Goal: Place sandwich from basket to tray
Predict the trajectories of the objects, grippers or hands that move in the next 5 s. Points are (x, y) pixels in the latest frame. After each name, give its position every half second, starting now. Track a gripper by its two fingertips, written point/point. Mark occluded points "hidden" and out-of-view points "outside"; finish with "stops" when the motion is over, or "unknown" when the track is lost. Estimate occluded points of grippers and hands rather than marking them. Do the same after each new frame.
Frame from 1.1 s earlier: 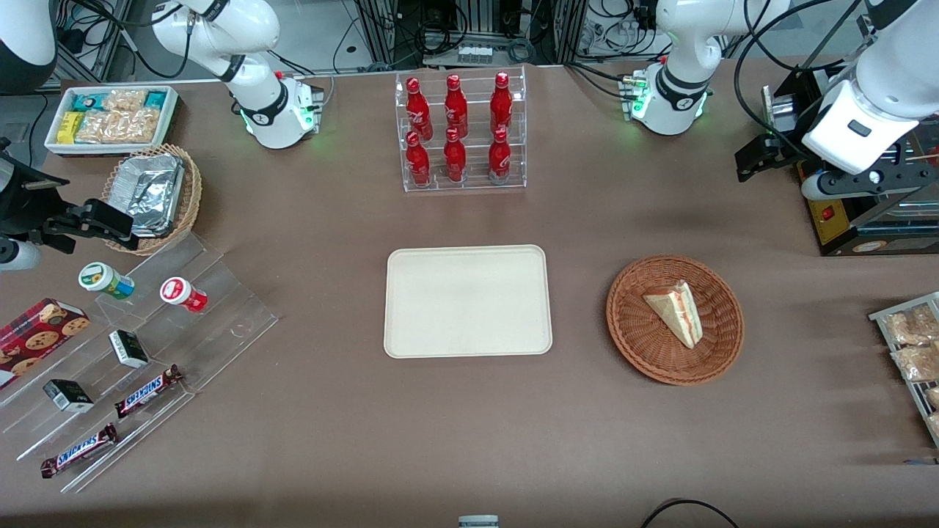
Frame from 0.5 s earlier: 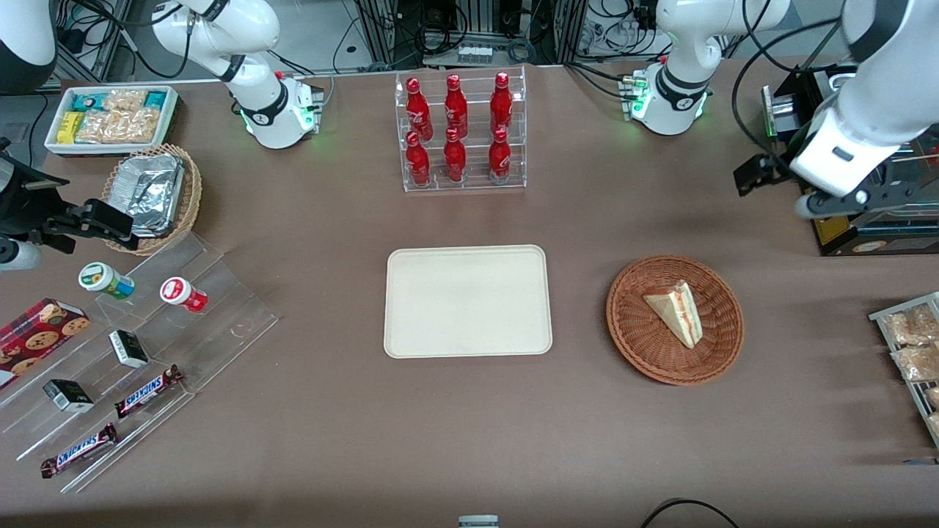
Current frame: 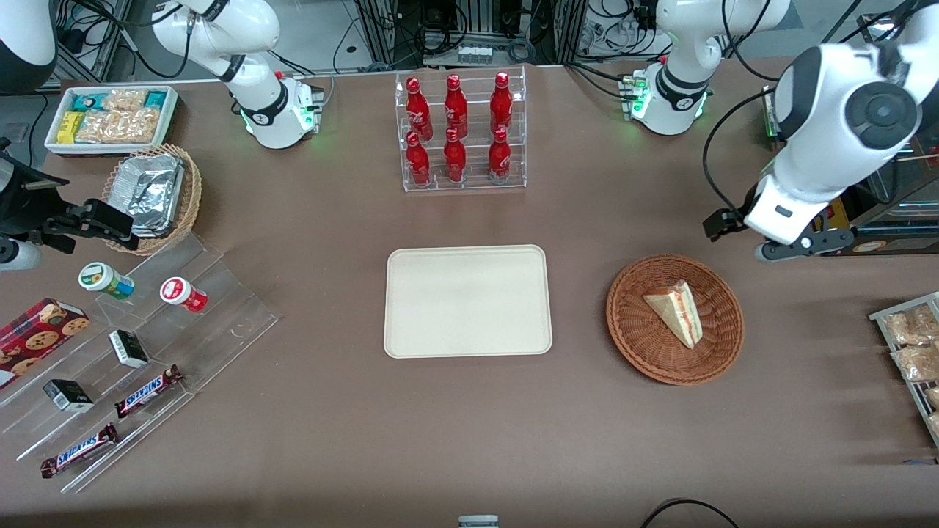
wrapped triangular sandwich: (676, 311) (676, 311) (676, 311) (676, 311) (678, 311) (682, 311) (685, 308) (649, 304) (590, 301) (528, 297) (506, 300)
gripper: (714, 237)/(763, 227) (695, 263)/(733, 241) (679, 280)/(715, 259) (667, 298)/(701, 278) (665, 305)/(692, 288) (674, 301)/(684, 295) (690, 296)/(695, 292) (655, 285)/(662, 284) (584, 269)/(591, 269) (524, 270)/(531, 270) (509, 278)/(515, 279)

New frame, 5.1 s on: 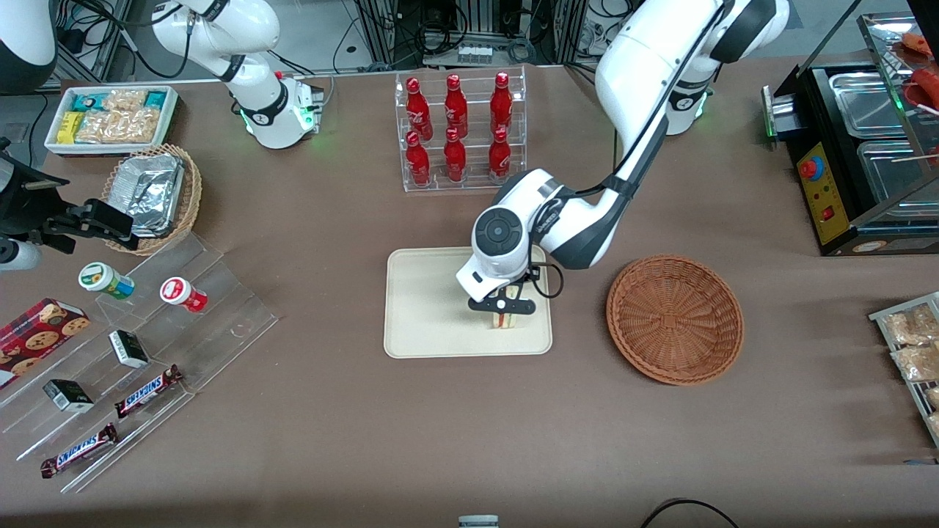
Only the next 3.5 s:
gripper: (507, 280)/(513, 281) (499, 288)/(507, 288) (485, 289)/(520, 289) (482, 299)/(523, 297) (518, 318)/(563, 310) (591, 329)/(639, 318) (676, 318)/(728, 306) (741, 269)/(799, 259)

